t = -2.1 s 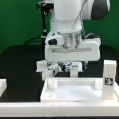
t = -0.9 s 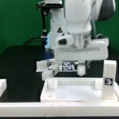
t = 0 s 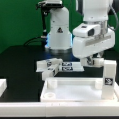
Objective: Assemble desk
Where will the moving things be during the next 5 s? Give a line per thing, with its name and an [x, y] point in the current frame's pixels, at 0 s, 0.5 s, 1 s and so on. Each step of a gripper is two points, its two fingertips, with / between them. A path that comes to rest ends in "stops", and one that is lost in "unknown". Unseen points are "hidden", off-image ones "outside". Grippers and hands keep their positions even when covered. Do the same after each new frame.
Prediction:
white desk leg with tags: [93, 62] [91, 64] [94, 66] [91, 67] [87, 68] stops
gripper: [93, 64]/[98, 62] [94, 66]/[95, 63] [99, 66]/[97, 64] [94, 67]/[89, 66] [93, 67]/[86, 67] [91, 65]/[84, 65] [97, 62]/[83, 62] [105, 55]/[91, 55] [100, 55]/[91, 55] [100, 58]/[104, 56] [95, 59]/[103, 57]

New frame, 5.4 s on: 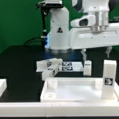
white desk leg with tags: [88, 68] [88, 68] [88, 68] [88, 68] [88, 68] [88, 68] hidden hidden hidden [87, 54] [83, 48]
gripper: [89, 60]/[105, 58] [87, 60]/[105, 59] [83, 61]/[100, 61] [79, 63]/[96, 64] [78, 64]/[95, 65] [81, 67]/[98, 67] [81, 69]/[97, 69] [84, 69]/[94, 70] [85, 60]/[93, 60] [83, 53]/[92, 52] [78, 37]/[87, 35]

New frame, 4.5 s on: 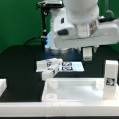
white desk leg with tags: [87, 54] [83, 48] [76, 46] [62, 54] [55, 62] [54, 66] [50, 72] [48, 74] [51, 74] [52, 75] [52, 76]
gripper: [83, 53]/[92, 52] [78, 37]/[87, 35] [71, 36]/[81, 34] [55, 41]/[67, 39] [50, 49]/[61, 49] [50, 54]/[61, 53] [43, 62]/[54, 62] [43, 63]/[54, 63] [43, 62]/[55, 62] [47, 63]/[57, 63] [45, 68]/[56, 67]

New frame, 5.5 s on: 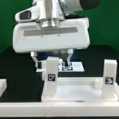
gripper: [42, 68]/[61, 67] [41, 72]/[64, 69] [43, 70]/[62, 67] [46, 70]/[55, 70] [54, 70]/[56, 73] [47, 68]/[61, 71] [43, 69]/[67, 68] [42, 69]/[66, 67] [48, 69]/[57, 69] [53, 68]/[58, 70] [54, 67]/[56, 70]

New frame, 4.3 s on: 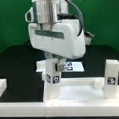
white desk leg with tags: [53, 79] [53, 79] [53, 79] [53, 79] [52, 79] [52, 80] [52, 80] [52, 80] [53, 80] [52, 80] [51, 80]
gripper: [52, 68]/[58, 70] [53, 67]/[54, 70] [49, 67]/[62, 71] [45, 68]/[68, 69] [44, 69]/[61, 69] [49, 68]/[56, 70] [50, 68]/[53, 71] [51, 68]/[51, 71] [47, 67]/[61, 71] [45, 69]/[63, 71] [49, 69]/[54, 71]

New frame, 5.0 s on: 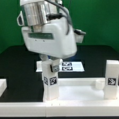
gripper: [49, 69]/[54, 71] [54, 69]/[54, 72] [53, 69]/[52, 74] [48, 69]/[58, 74] [45, 71]/[62, 73] [47, 71]/[51, 74] [49, 71]/[47, 74] [48, 68]/[52, 73] [51, 56]/[58, 60] [56, 52]/[63, 56] [71, 57]/[74, 64]

